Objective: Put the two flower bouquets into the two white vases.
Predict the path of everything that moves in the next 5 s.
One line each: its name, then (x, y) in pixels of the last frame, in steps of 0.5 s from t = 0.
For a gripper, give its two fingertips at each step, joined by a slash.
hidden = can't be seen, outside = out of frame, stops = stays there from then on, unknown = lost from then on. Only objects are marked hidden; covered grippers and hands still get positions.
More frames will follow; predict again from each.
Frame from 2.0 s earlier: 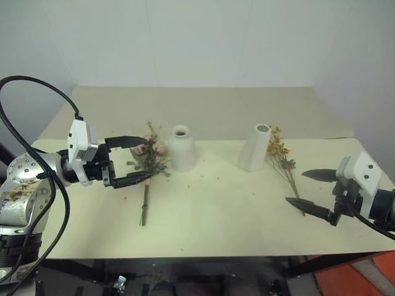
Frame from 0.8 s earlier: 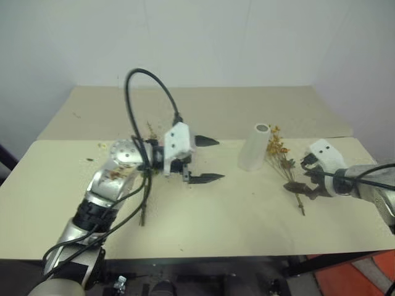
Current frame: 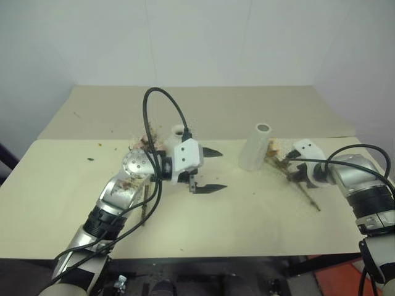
yellow flower bouquet: (288, 170) (329, 52) (335, 30) (310, 40) (286, 51) (286, 65) (282, 82) (272, 90) (272, 91) (275, 92) (279, 93)
left gripper: (223, 155)/(228, 186) (218, 153)/(224, 184) (215, 144)/(223, 174) (215, 144)/(224, 174) (215, 143)/(224, 173) (215, 142)/(224, 173) (212, 144)/(221, 174) (197, 148)/(208, 174) (170, 153)/(186, 171) (150, 160)/(171, 171) (150, 166)/(167, 174)
right gripper: (291, 175)/(287, 178) (337, 83)/(331, 85) (321, 57)/(315, 54) (300, 76)/(294, 73) (279, 95)/(273, 92) (271, 102)/(257, 102) (275, 112)/(247, 116) (266, 132)/(242, 142) (248, 149)/(235, 170) (237, 156)/(230, 183) (240, 155)/(232, 182)

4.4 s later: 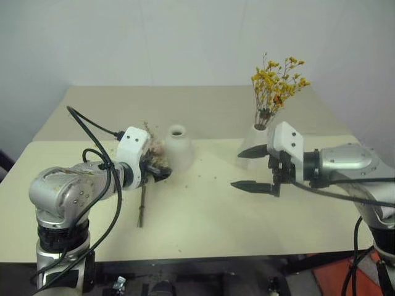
yellow flower bouquet: (275, 92) (278, 93) (282, 93) (285, 94) (286, 94) (286, 94) (285, 93) stops
pink rose bouquet: (147, 163) (149, 163) (152, 163) (154, 162) (125, 116) (100, 59) (129, 33) (153, 31) (164, 39) (180, 64) (186, 68)
left gripper: (151, 159)/(172, 170) (150, 165)/(167, 173) (149, 171)/(163, 176) (150, 177)/(157, 179) (129, 141)/(135, 143) (113, 96)/(119, 98) (143, 67)/(149, 68) (164, 66)/(170, 68) (173, 78)/(178, 79) (184, 109)/(189, 110) (181, 109)/(193, 118)
right gripper: (237, 156)/(230, 184) (239, 155)/(231, 182) (241, 155)/(232, 181) (245, 153)/(234, 178) (250, 153)/(237, 176) (254, 150)/(241, 173) (261, 147)/(244, 169) (268, 145)/(248, 166) (270, 147)/(250, 167) (271, 149)/(251, 168) (268, 152)/(248, 173)

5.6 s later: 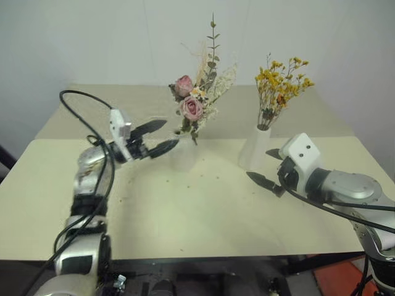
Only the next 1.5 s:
left gripper: (167, 121)/(179, 141) (121, 137)/(135, 162) (115, 124)/(131, 150) (117, 121)/(133, 147)
right gripper: (265, 152)/(246, 173) (321, 163)/(300, 185) (360, 163)/(337, 188) (362, 162)/(338, 187)

